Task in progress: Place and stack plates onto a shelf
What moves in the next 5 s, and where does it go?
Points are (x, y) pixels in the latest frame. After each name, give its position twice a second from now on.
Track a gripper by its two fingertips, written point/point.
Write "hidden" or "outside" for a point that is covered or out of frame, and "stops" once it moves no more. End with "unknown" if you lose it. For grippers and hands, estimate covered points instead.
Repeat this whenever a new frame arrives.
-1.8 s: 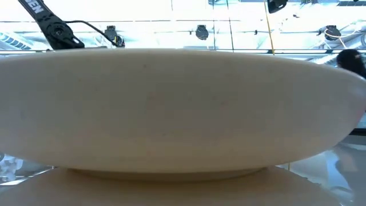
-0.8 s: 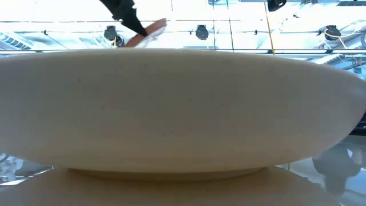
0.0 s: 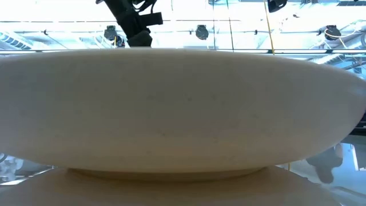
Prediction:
magenta plate: hidden hidden hidden hidden hidden hidden hidden (343, 69) (276, 1) (221, 11) hidden
robot's left gripper: (155, 62)/(156, 63) (154, 40)/(156, 41) outside (144, 4)/outside (144, 11)/(144, 4) (144, 14)/(144, 7) (144, 16)/(144, 9) (144, 16)/(144, 9) (144, 18)/(144, 12) (144, 14)/(144, 8) (144, 15)/(144, 9)
robot's right gripper: outside outside outside/(261, 0) outside outside/(347, 77) outside outside (344, 68)/(344, 68) outside (237, 2)/(237, 2) (232, 43)/(232, 43)

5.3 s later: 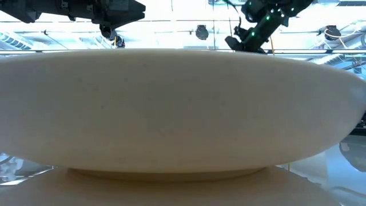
robot's left gripper: (144, 15)/(144, 9) (144, 16)/(144, 10) (144, 16)/(144, 10) (144, 16)/(144, 10) (144, 15)/(143, 8) (157, 16)/(154, 14) (159, 77)/(152, 82) (148, 109)/(139, 115) (143, 132)/(134, 138) (148, 127)/(147, 127) (165, 48)/(165, 48)
robot's right gripper: (231, 63)/(231, 63) (236, 77)/(236, 77) (235, 75)/(237, 75) (232, 27)/(234, 29) outside/(255, 4) (274, 3)/(270, 9) outside/(280, 2) outside/(277, 0) outside/(277, 3) outside/(277, 4) (282, 3)/(277, 8)

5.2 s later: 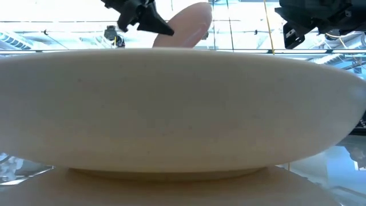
light pink plate: (182, 30) (188, 31) (211, 45) (213, 51) (215, 56) hidden hidden hidden hidden hidden hidden
robot's left gripper: (172, 34)/(172, 35) (184, 28)/(184, 29) (203, 45)/(203, 45) (208, 56)/(208, 56) (208, 56)/(208, 57) (207, 55)/(208, 57) (205, 46)/(207, 49) (190, 1)/(193, 0) outside outside outside
robot's right gripper: (280, 5)/(275, 10) (278, 5)/(273, 10) (275, 5)/(271, 10) (275, 6)/(270, 11) (275, 6)/(270, 11) (275, 6)/(270, 11) (275, 6)/(270, 11) (275, 11)/(271, 15) (277, 28)/(272, 32) (268, 12)/(264, 16) outside

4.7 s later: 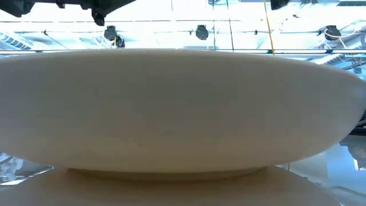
beige plate: (173, 112) (173, 112) (174, 110) (177, 108) (180, 105) (193, 86) (207, 23) (214, 35) (218, 62) (216, 66) (216, 70)
robot's left gripper: outside (135, 1)/outside (135, 3)/outside (135, 6)/outside (135, 9)/outside (135, 10)/outside (135, 10)/outside (135, 10)/outside (135, 12)/(134, 2) (135, 15)/(134, 6) (132, 29)/(131, 19)
robot's right gripper: outside (254, 9)/(243, 13) (278, 53)/(248, 50) (332, 100)/(266, 81) (323, 150)/(275, 128) (277, 128)/(276, 128) (221, 15)/(221, 15) (218, 26)/(218, 26) (220, 55)/(220, 54) (221, 56)/(223, 54) (222, 36)/(223, 35)

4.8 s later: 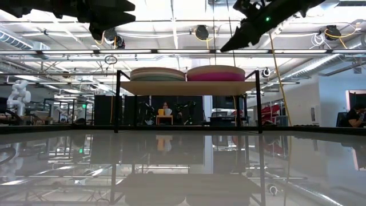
magenta plate: hidden hidden hidden hidden hidden (2, 121) (169, 27) (202, 5) (212, 42) (217, 66) (216, 68)
robot's left gripper: (135, 18)/(133, 8) (111, 56)/(107, 47) (34, 106)/(8, 101) outside outside outside (153, 33)/(153, 33) (182, 20)/(182, 20) (192, 55)/(192, 54) (193, 59)/(196, 55) (192, 13)/(194, 5)
robot's right gripper: (221, 49)/(222, 47) (230, 6)/(229, 8) outside outside (303, 6)/(293, 16) (297, 22)/(288, 31) (297, 19)/(288, 28) (297, 17)/(288, 26) (295, 18)/(287, 27) (295, 18)/(287, 26) (302, 4)/(292, 14)

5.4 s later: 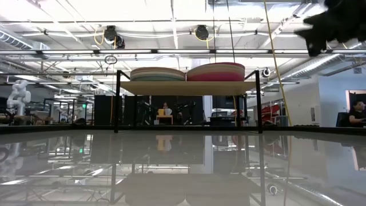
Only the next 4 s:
robot's left gripper: outside outside (97, 3)/(96, 2) (99, 24)/(98, 22) (100, 32)/(99, 31) stops
robot's right gripper: (305, 17)/(295, 27) (294, 36)/(287, 44) (291, 46)/(290, 46) (292, 51)/(292, 51) stops

